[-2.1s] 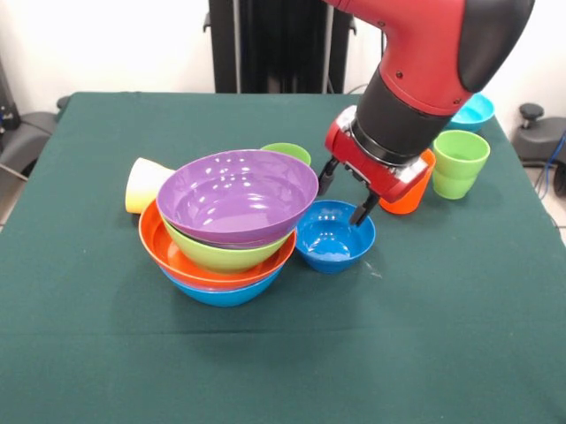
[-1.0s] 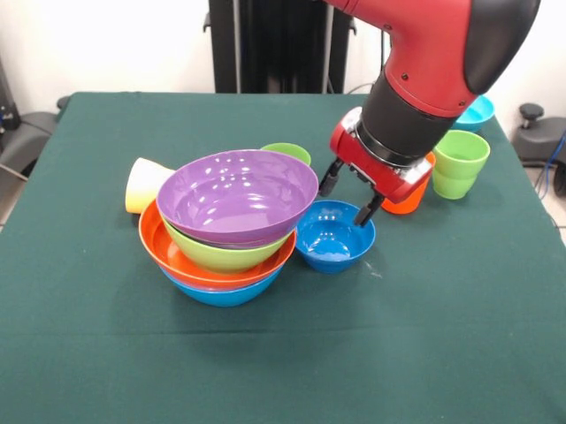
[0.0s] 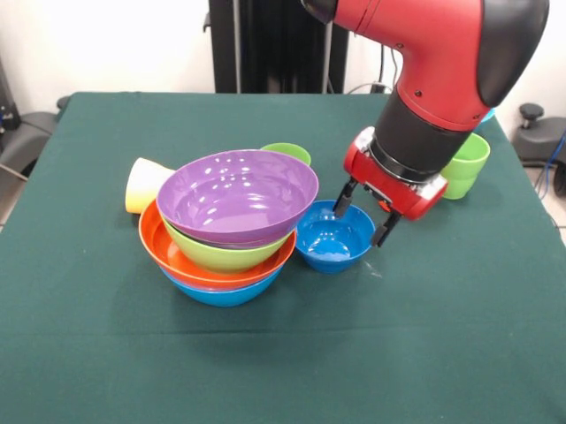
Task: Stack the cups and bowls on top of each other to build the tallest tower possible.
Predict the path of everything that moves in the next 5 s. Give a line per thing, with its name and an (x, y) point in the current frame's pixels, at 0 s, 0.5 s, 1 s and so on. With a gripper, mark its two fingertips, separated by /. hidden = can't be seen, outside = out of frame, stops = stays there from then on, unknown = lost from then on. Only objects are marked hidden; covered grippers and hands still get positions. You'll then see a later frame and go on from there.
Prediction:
small dark blue bowl: (333, 236) (333, 236) (333, 236) (325, 232) (340, 220) (373, 171) (410, 104) (370, 27) (290, 2) (258, 10) (243, 13)
gripper: (369, 241)/(342, 219) (373, 252)/(346, 231) (365, 262)/(339, 242) (346, 258)/(346, 258) (360, 250)/(360, 250) (408, 206)/(408, 206) (451, 131)/(451, 131) (429, 54)/(429, 54) (339, 15)/(339, 15) (301, 23)/(301, 23) (294, 23)/(294, 23)

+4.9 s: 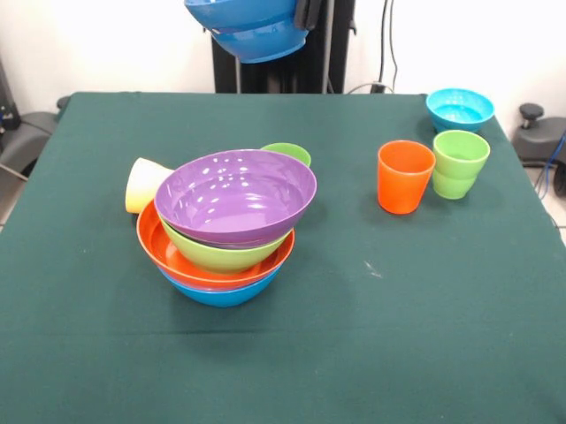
small dark blue bowl: (248, 11) (226, 17) (208, 65) (212, 115) (247, 220) (313, 422) hidden hidden hidden hidden hidden
gripper: (294, 23)/(294, 23) (273, 31)/(273, 31) (254, 80)/(254, 80) (258, 133)/(258, 133) (281, 183)/(253, 160) (285, 188)/(247, 158) (286, 174)/(245, 144) (292, 168)/(248, 138) (317, 170)/(272, 142) (325, 173)/(282, 146) (330, 173)/(290, 147)

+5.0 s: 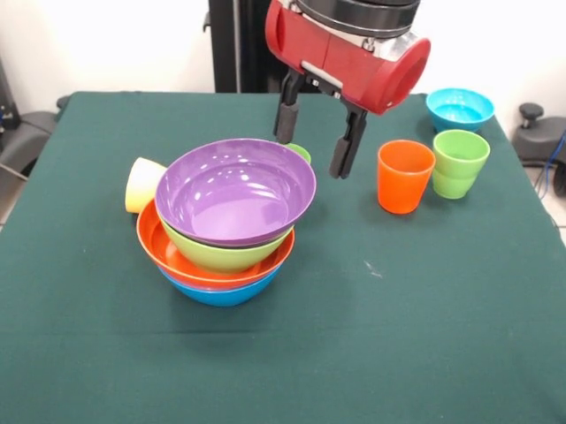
gripper: (329, 174)/(288, 148) (358, 157)/(319, 132) (394, 137)/(354, 114) (409, 125)/(370, 103) (405, 137)/(368, 115) (405, 143)/(371, 120) (410, 159)/(381, 136) (391, 159)/(366, 137) (394, 147)/(372, 125) (409, 147)/(387, 125) (402, 161)/(380, 140)

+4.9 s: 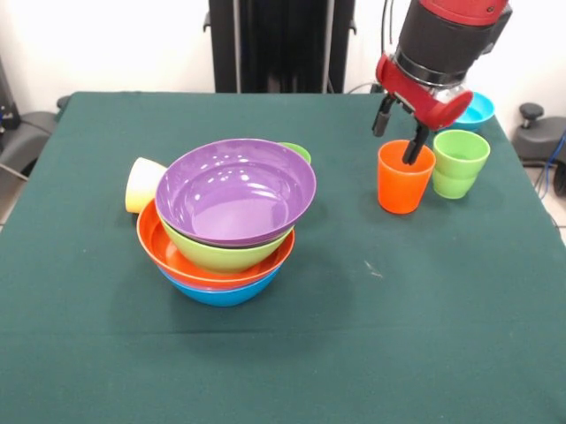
gripper: (404, 160)/(382, 139) (390, 167)/(368, 146) (385, 176)/(365, 155) (396, 198)/(376, 177) (408, 202)/(388, 182) (426, 182)/(404, 163) (450, 164)/(426, 146) (451, 162)/(427, 143) (438, 156)/(416, 137) (423, 165)/(402, 146) (406, 186)/(387, 167)

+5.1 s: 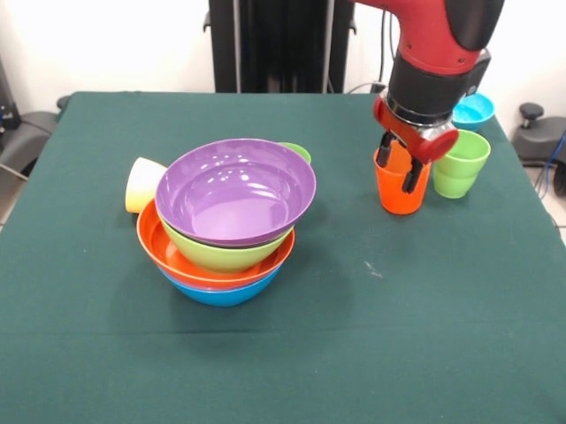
orange cup: (402, 177) (402, 177) (389, 171) (385, 170) (390, 165) (395, 143) (386, 117) (361, 120) (349, 112) (358, 73) (339, 48)
gripper: (402, 190)/(383, 171) (403, 192)/(384, 173) (400, 184)/(398, 182) (400, 184)/(400, 184) (406, 178)/(406, 178) (419, 147)/(419, 147) (403, 123)/(403, 123) (374, 130)/(374, 130) (365, 121)/(365, 121) (379, 82)/(379, 82) (368, 51)/(368, 51)

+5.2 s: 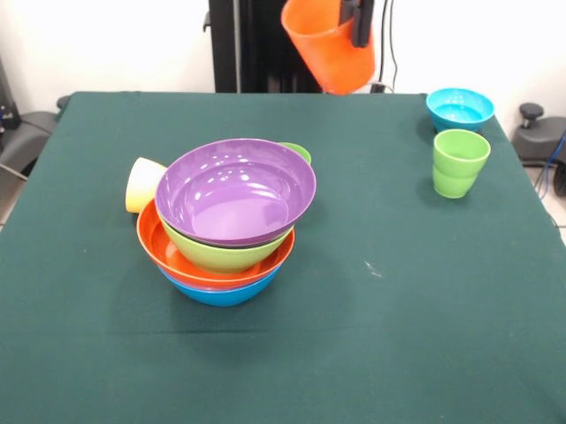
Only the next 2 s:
orange cup: (329, 40) (283, 44) (267, 55) (258, 61) (204, 79)
gripper: (354, 45)/(354, 45) (307, 42)/(307, 42) (288, 59)/(288, 59) (277, 71)/(277, 71) (225, 85)/(225, 85)

